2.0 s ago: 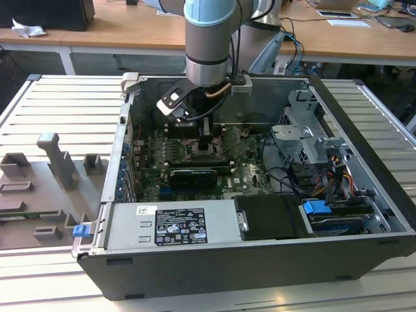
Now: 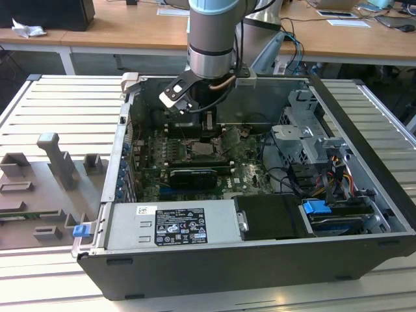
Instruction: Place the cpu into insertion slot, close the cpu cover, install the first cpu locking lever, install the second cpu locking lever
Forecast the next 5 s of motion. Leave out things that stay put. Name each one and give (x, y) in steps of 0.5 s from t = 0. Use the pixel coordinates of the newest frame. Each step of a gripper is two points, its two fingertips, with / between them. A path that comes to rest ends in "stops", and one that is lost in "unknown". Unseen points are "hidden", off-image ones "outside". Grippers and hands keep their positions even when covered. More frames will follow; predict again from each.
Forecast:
gripper: (205, 144)/(205, 144) (206, 143)/(206, 143) (215, 134)/(215, 133) (220, 132)/(220, 132) (227, 132)/(227, 132) (237, 131)/(237, 131) (242, 132)/(242, 131) (244, 133)/(244, 133) (245, 133)/(245, 133) (247, 134)/(247, 134) (248, 136)/(248, 136)

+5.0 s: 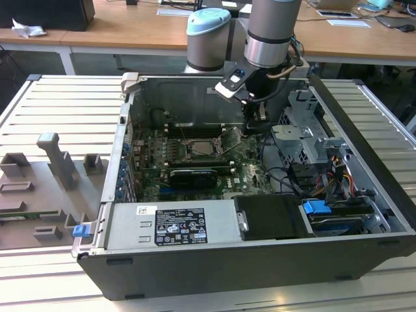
metal cpu socket cover: (229, 140) (227, 139) (222, 138) (217, 138) (203, 147) stops
gripper: (248, 136)/(248, 136) (243, 137)/(243, 137) (236, 137)/(236, 137) (226, 138)/(226, 138) (218, 140)/(218, 140) (209, 143)/(209, 143) (208, 145)/(208, 145) (201, 147)/(201, 147) (198, 149)/(198, 149) stops

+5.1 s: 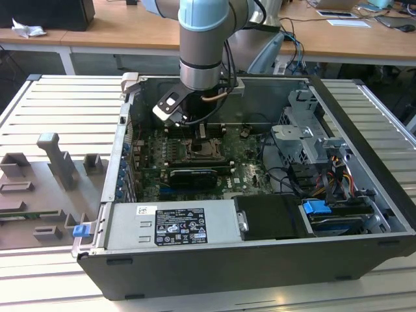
gripper: (197, 151)/(197, 151) (202, 150)/(202, 150) (204, 150)/(204, 150) (204, 150)/(204, 150) (204, 149)/(204, 149) (204, 149)/(204, 149) (204, 148)/(204, 148) (204, 147)/(204, 147) (204, 145)/(204, 145) (205, 142)/(205, 142) (205, 135)/(205, 135)

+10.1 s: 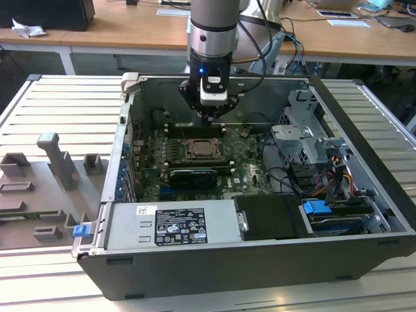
gripper: (206, 129)/(206, 129) (206, 129)/(206, 129) (205, 130)/(205, 129) (205, 129)/(205, 129) (205, 130)/(205, 129) (205, 130)/(205, 130) (205, 130)/(204, 130) (204, 130)/(204, 130) (200, 130)/(200, 130) (198, 130)/(198, 130) (191, 130)/(190, 130)

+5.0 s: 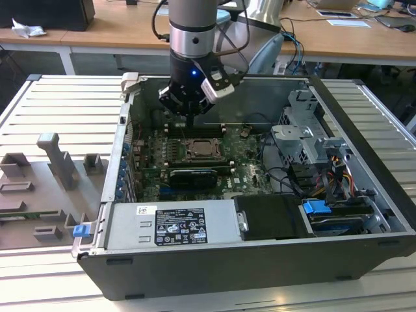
thin metal cpu locking lever: (183, 133) (183, 133) (183, 133) (183, 133) (183, 133) (183, 132) (191, 133) (198, 134) stops
gripper: (191, 130)/(190, 130) (183, 130)/(183, 130) (177, 130)/(177, 130) (174, 129)/(174, 129) (174, 127)/(173, 127) (175, 126)/(175, 126) (184, 126)/(183, 126) (197, 126)/(196, 126) (197, 123)/(196, 123) (199, 127)/(198, 127) (201, 129)/(201, 130)

